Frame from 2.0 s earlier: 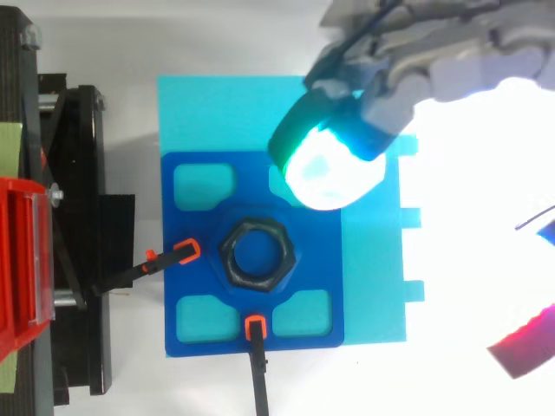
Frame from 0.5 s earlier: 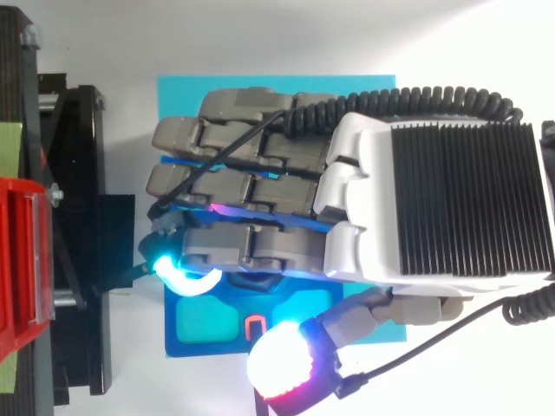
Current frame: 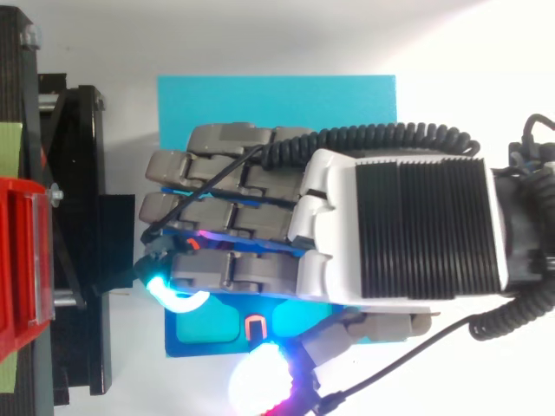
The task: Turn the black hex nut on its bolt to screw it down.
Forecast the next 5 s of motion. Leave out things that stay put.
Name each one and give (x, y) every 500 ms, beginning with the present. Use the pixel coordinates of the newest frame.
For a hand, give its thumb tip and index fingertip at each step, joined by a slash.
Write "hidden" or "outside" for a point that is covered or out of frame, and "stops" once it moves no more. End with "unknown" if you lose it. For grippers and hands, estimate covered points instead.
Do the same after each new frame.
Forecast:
five-fingered robot hand: (256, 383)/(177, 292) (245, 373)/(181, 290) (245, 364)/(192, 285) (250, 347)/(200, 273) (256, 331)/(206, 253) (265, 293)/(219, 216) (276, 252)/(234, 177) (255, 288)/(199, 204) (238, 356)/(171, 269) (238, 390)/(169, 303) (246, 386)/(190, 301)

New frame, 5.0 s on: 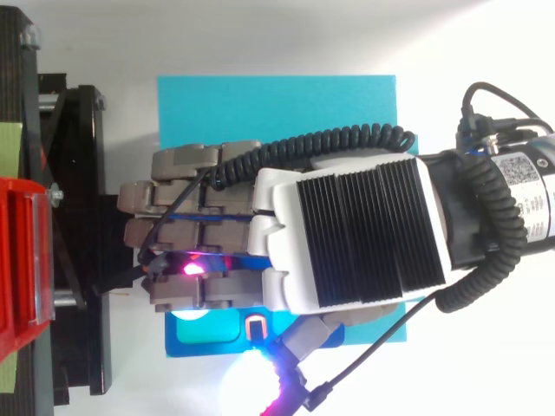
five-fingered robot hand: (246, 386)/(190, 301) (246, 368)/(196, 284) (254, 343)/(205, 263) (273, 284)/(226, 210) (284, 259)/(232, 185) (257, 314)/(199, 229) (244, 386)/(186, 302) (244, 379)/(193, 299) (244, 371)/(198, 293) (245, 363)/(201, 284) (253, 326)/(205, 252)

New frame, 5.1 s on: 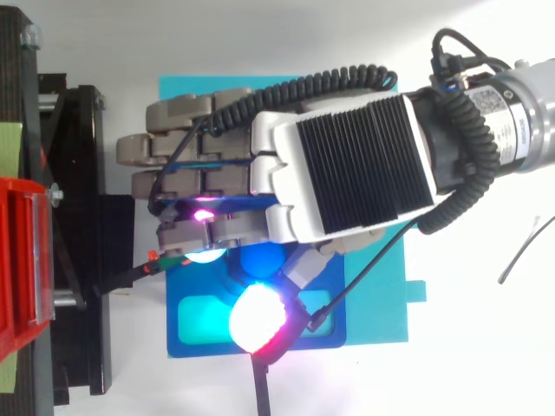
five-fingered robot hand: (255, 317)/(206, 244) (272, 275)/(225, 204) (262, 278)/(193, 202) (251, 367)/(162, 289) (236, 369)/(167, 295) (234, 377)/(179, 302) (243, 366)/(191, 292) (255, 341)/(201, 273) (272, 293)/(218, 228) (282, 252)/(225, 185) (253, 297)/(168, 223)

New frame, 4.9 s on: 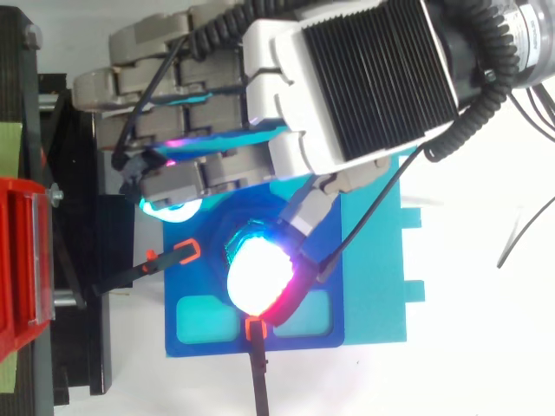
five-fingered robot hand: (257, 276)/(173, 203) (238, 377)/(146, 304) (243, 394)/(167, 319) (252, 393)/(187, 319) (261, 358)/(198, 290) (278, 311)/(213, 249) (287, 291)/(223, 229) (275, 331)/(207, 267) (264, 371)/(191, 305) (275, 400)/(203, 339) (276, 395)/(205, 333)

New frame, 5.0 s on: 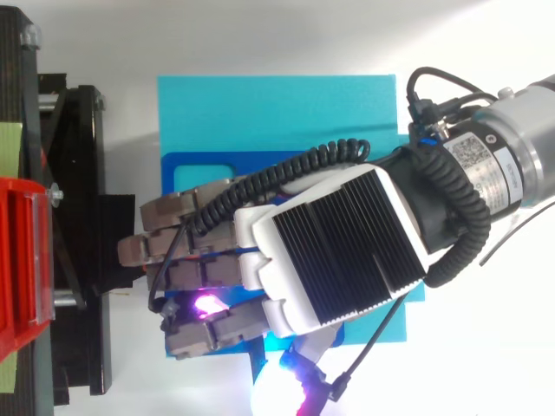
five-fingered robot hand: (276, 395)/(205, 333) (282, 368)/(206, 310) (288, 340)/(207, 286) (291, 323)/(207, 270) (293, 307)/(205, 261) (299, 298)/(204, 260) (304, 290)/(203, 261) (304, 287)/(203, 261) (303, 293)/(202, 263) (302, 305)/(200, 267) (305, 325)/(193, 278)

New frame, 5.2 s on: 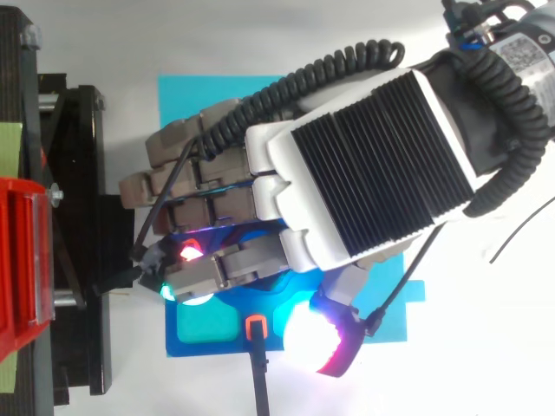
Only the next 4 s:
five-fingered robot hand: (309, 338)/(188, 287) (395, 288)/(279, 233) (447, 263)/(334, 192) (488, 246)/(377, 157) (509, 223)/(396, 130) (504, 196)/(382, 121) (503, 191)/(382, 124) stops

